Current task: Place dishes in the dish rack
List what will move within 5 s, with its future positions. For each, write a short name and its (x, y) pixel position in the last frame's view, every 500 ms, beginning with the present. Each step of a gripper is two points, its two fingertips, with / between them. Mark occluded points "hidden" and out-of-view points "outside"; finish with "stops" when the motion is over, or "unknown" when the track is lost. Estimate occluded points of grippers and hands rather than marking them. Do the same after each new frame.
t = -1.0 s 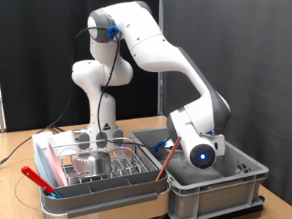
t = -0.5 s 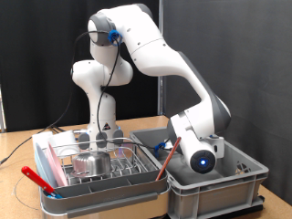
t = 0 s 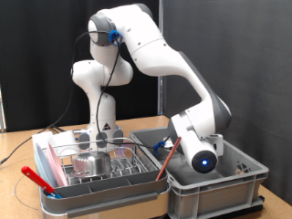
clear plastic cup: (192, 156) (192, 156) (192, 156) (192, 156) (193, 156) (193, 156) (197, 152) (201, 144) (202, 133) (199, 124) (191, 117)
robot gripper: (179, 154)/(205, 153) (178, 155)/(205, 153) (178, 155)/(205, 153) (179, 155)/(205, 153) (180, 155)/(204, 153) (182, 155)/(204, 153) (186, 151)/(208, 148) (190, 143)/(212, 140) (191, 132)/(213, 129) (188, 124)/(210, 120) (180, 117)/(202, 113)

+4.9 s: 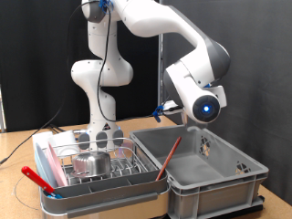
clear plastic cup: (195, 119) (175, 108) (154, 106) (140, 106) (120, 107) (103, 109) (99, 113) (98, 121) (100, 130) (101, 136) (102, 139)
robot gripper: (184, 120)/(206, 115) (164, 107)/(186, 104) (142, 104)/(165, 102) (130, 104)/(152, 103) (109, 105)/(132, 105) (92, 106)/(115, 107) (88, 111)/(110, 112) (88, 120)/(110, 120) (89, 128)/(111, 128) (90, 134)/(113, 134) (90, 138)/(114, 138)

